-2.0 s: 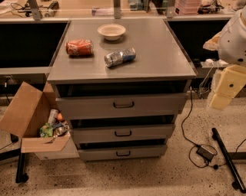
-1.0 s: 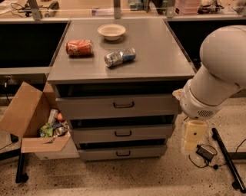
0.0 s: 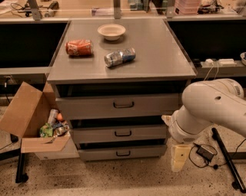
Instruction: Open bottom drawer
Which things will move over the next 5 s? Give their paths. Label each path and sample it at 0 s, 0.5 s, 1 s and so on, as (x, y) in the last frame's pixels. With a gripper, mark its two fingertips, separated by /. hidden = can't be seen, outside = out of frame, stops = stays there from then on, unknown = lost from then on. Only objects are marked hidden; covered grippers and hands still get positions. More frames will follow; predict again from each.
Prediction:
robot gripper with yellow fingers: (162, 117)/(175, 171) (162, 118)/(174, 172) (157, 128)/(170, 178) (152, 141)/(165, 186) (150, 145)/(163, 188) (143, 149)/(158, 189) (135, 154)/(151, 189) (132, 158)/(147, 190) (131, 158)/(145, 189) (135, 153)/(146, 185) (139, 148)/(146, 180)

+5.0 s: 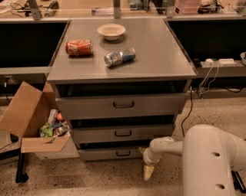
grey bottom drawer with black handle: (123, 150) (123, 150) (123, 150) (123, 152) (123, 157) (124, 159) (124, 160) (124, 160) (124, 160) (124, 163) (125, 167)
robot gripper with yellow fingers: (139, 148)/(146, 180) (138, 145)/(144, 176) (136, 144)/(141, 174) (135, 148)/(138, 170) (136, 158)/(137, 164) (137, 151)/(142, 177) (137, 148)/(143, 181) (137, 155)/(143, 185) (138, 164)/(142, 184) (139, 171)/(141, 182) (140, 178)/(141, 186)

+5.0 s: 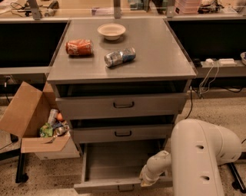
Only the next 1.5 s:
robot gripper with yellow fingers: (140, 178)/(141, 186) (139, 173)/(143, 188) (138, 168)/(145, 191) (138, 165)/(146, 193)

